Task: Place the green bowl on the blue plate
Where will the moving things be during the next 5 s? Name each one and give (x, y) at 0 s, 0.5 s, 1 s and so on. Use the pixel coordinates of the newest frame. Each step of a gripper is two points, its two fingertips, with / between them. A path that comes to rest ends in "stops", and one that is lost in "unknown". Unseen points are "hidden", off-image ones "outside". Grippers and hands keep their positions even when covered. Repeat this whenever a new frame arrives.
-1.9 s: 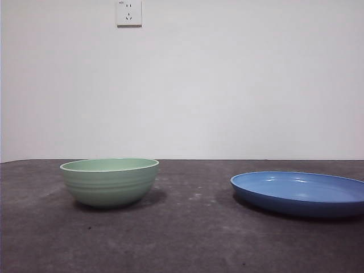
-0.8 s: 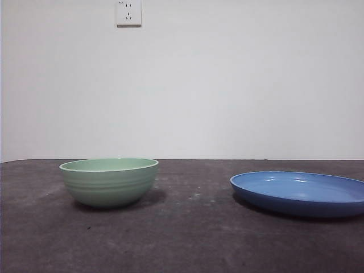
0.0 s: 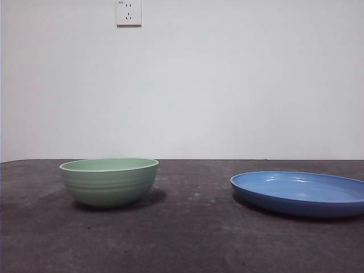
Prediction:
green bowl: (109, 182) (109, 182) (109, 182) (109, 182) (109, 182) (109, 182) (109, 182) (109, 182) (108, 182) (113, 172) (163, 126)
left gripper: outside outside outside outside (4, 57)/(15, 37) (43, 98)/(83, 84) (57, 150)/(96, 142) (59, 172)/(92, 167) (67, 177)/(81, 175) (77, 164)/(82, 163) (123, 123)/(128, 120)

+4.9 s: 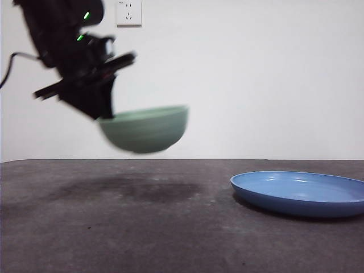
green bowl: (144, 129) (209, 118) (264, 127) (288, 160) (289, 172) (297, 179) stops
left gripper: (105, 124)/(110, 122) (168, 120)/(172, 117) (221, 132)/(225, 129) (244, 161)/(248, 158) (245, 175)/(250, 172) (242, 176)/(266, 169) (232, 146)/(257, 140) (196, 59)/(218, 47) (141, 15)/(162, 5) (111, 8)/(128, 0) (91, 6)/(105, 0)

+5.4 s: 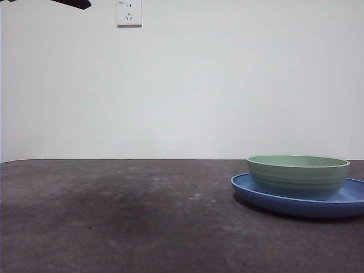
green bowl: (298, 179) (298, 179) (298, 179) (297, 178) (289, 154) (250, 129) (192, 148) (172, 174) (171, 177) stops
blue plate: (303, 194) (303, 194) (303, 194) (302, 194) (294, 170) (255, 144) (197, 165) (177, 189) stops
right gripper: outside outside outside (355, 186)/(363, 196) (349, 170)/(354, 174) (308, 146)/(313, 149) (253, 164)/(257, 167) (231, 185)/(238, 189) (234, 152)/(251, 163) (270, 71)/(287, 84) (301, 25)/(319, 42)

